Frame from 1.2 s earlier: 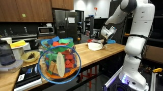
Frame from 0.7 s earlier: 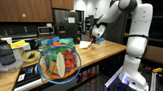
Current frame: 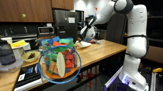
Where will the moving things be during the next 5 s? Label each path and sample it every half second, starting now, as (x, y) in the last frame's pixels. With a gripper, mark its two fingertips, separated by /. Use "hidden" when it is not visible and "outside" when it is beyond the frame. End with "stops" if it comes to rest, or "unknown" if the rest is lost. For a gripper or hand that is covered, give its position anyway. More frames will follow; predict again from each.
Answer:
white cloth: (82, 45) (77, 46) (74, 48) (76, 49) (79, 50) (81, 50) (85, 49) (90, 47) (93, 47) (92, 47) (88, 47)
gripper: (79, 43)/(79, 43) (73, 44)/(73, 44) (71, 49)/(71, 49) (77, 56)/(77, 56) (83, 56)/(82, 56) (87, 53)/(87, 53) (93, 51)/(93, 51) (99, 50)/(99, 50) (102, 50)/(101, 50) (99, 50)/(99, 50) (90, 52)/(90, 52)

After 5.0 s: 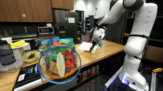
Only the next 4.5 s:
white cloth: (88, 47) (86, 50) (84, 52) (83, 53) (83, 51) (83, 49) (85, 48) stops
gripper: (90, 52)/(90, 52) (79, 53)/(79, 53) (75, 57)/(75, 57) (80, 59)/(80, 59) (84, 56)/(83, 56) (86, 55)/(86, 55) (91, 53)/(91, 53) (93, 52)/(93, 52) stops

